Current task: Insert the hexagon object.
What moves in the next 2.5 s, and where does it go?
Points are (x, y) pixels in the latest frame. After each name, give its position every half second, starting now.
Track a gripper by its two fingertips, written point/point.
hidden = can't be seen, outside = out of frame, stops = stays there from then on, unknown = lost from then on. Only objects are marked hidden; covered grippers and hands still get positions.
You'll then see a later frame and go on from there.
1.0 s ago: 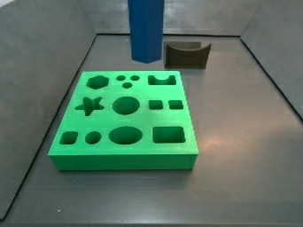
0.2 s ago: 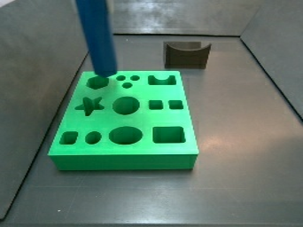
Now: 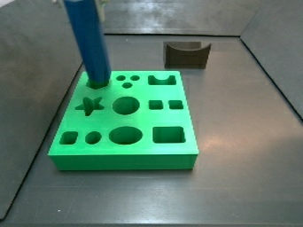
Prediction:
blue hexagonal peg: (90, 38) (85, 45) (87, 46) (87, 46) (85, 50) (88, 57)
robot gripper: (70, 19)/(102, 21) (63, 28)/(96, 30) (66, 30)/(99, 32) (65, 30)/(98, 32) (63, 34)/(96, 36) (68, 42)/(99, 44)

